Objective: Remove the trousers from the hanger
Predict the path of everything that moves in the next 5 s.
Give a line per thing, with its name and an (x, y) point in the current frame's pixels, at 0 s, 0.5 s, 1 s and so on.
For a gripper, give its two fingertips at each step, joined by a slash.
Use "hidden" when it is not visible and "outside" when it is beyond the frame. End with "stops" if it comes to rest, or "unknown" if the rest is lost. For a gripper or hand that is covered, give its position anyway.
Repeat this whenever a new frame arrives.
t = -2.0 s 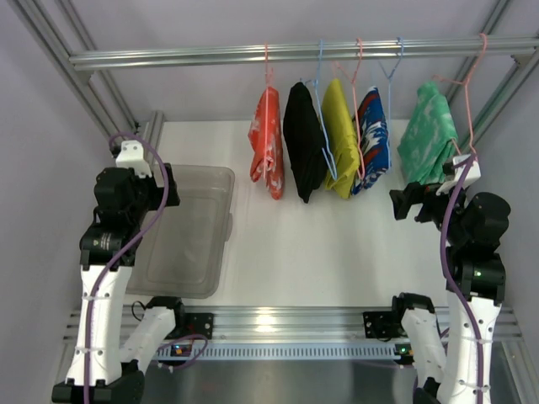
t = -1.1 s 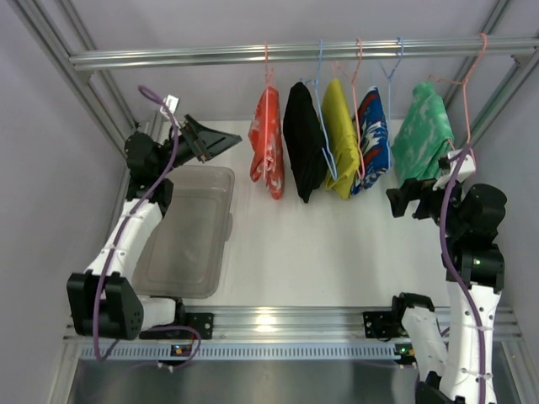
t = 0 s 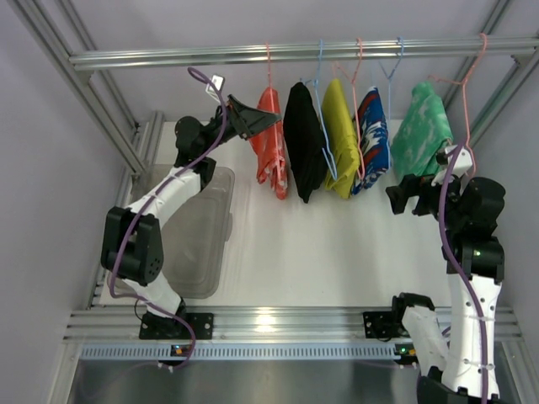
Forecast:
red and white patterned trousers: (269, 142) (266, 151) (269, 144) (234, 154) (231, 158) (275, 141) (251, 162) (248, 196) (250, 202) (251, 204) (247, 198)
pink wire hanger: (274, 112) (270, 119) (271, 109) (248, 114) (247, 115) (267, 106) (254, 136) (242, 164) stops
robot's left gripper: (280, 117)/(280, 115) (292, 119)/(292, 118) (293, 111)/(293, 111) (271, 122)/(271, 122) (270, 130)/(270, 130) (287, 121)/(287, 121) (275, 155)/(275, 155) (264, 177)/(264, 177) (263, 178)/(263, 178) (267, 181)/(267, 181) (262, 177)/(267, 179)
robot's right gripper: (388, 187)/(421, 181) (388, 187)/(421, 181) (385, 182)/(417, 176) (383, 169)/(413, 160) (379, 160)/(404, 152) (378, 161)/(403, 152) (357, 152)/(373, 142) (289, 143)/(298, 138) (246, 155)/(255, 150) (228, 148)/(234, 145) (228, 149)/(228, 149)

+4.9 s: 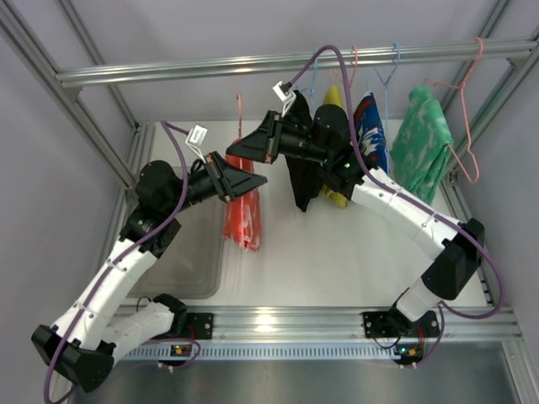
red and white patterned trousers: (243, 199) (267, 189) (269, 173) (275, 171) (270, 172) (270, 172) (267, 175) (255, 198) (253, 198) (233, 160) (172, 121)
pink wire hanger: (241, 168) (263, 153) (273, 136) (274, 130) (274, 130) (274, 130) (273, 136) (266, 159) (261, 166) (258, 187) (261, 195)
robot's left gripper: (265, 178)/(266, 178) (217, 157)/(240, 178) (217, 211)/(238, 237) (231, 198)/(251, 223) (243, 190)/(264, 215) (240, 176)/(260, 194) (249, 174)/(250, 175) (238, 160)/(240, 161) (239, 153)/(240, 153) (219, 110)/(220, 111) (148, 57)/(151, 58)
robot's right gripper: (227, 150)/(227, 150) (250, 137)/(250, 137) (259, 117)/(260, 117) (260, 113)/(261, 113) (260, 112)/(261, 112) (260, 112)/(261, 112) (260, 115)/(260, 115) (261, 148)/(262, 148) (256, 157)/(256, 157) (251, 180)/(251, 180) (254, 198)/(254, 198)

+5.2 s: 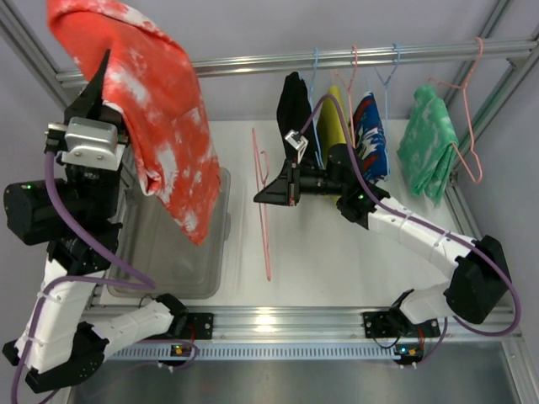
red and white patterned trousers: (150, 108) (85, 160) (122, 200) (177, 221) (189, 234) (186, 236) stops
pink wire hanger: (263, 197) (264, 196) (265, 196) (265, 196) (266, 196) (267, 197) (271, 196) (274, 187) (263, 167) (259, 169) (264, 170)
robot's left gripper: (111, 49)/(114, 50) (50, 117)/(52, 117) (107, 161)/(108, 162) (156, 181)/(157, 182) (143, 212)/(144, 212) (139, 222)/(163, 224) (170, 230)/(188, 242) (190, 189)/(210, 205) (219, 172)/(229, 189) (253, 187)/(265, 201) (238, 182)/(252, 197)
robot's right gripper: (254, 199)/(254, 198) (256, 198)/(256, 197) (256, 198)/(257, 198) (256, 197)/(256, 197) (257, 198)/(257, 198) (257, 199)/(258, 198) (263, 197)/(263, 197) (268, 193)/(268, 193) (250, 161)/(250, 161) (248, 159)/(248, 159) (249, 164)/(250, 164)

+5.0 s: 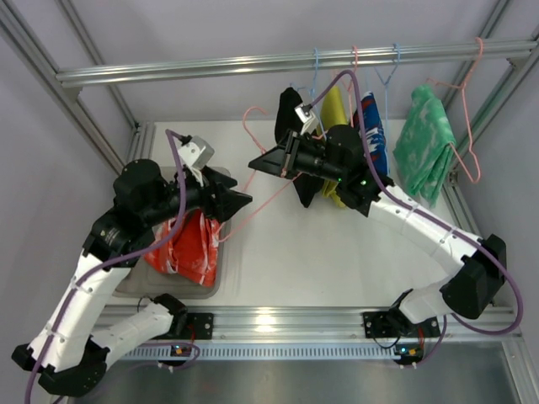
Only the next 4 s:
pink wire hanger: (264, 170) (263, 170) (236, 170) (211, 153) (210, 120) (212, 117) (213, 119) (218, 120) (218, 120)
robot's left gripper: (238, 182)/(252, 197) (254, 194)/(255, 195) (224, 197)/(224, 197) (209, 179)/(209, 179) (210, 141)/(210, 141) (215, 139)/(215, 139) (201, 149)/(233, 150) (175, 157)/(209, 162) (107, 188)/(148, 184)
robot's right gripper: (249, 164)/(250, 164) (248, 163)/(248, 164) (240, 161)/(251, 159) (266, 155)/(277, 138) (286, 148)/(303, 128) (294, 145)/(312, 127) (302, 150)/(320, 132) (340, 156)/(366, 140) (402, 169)/(444, 161)

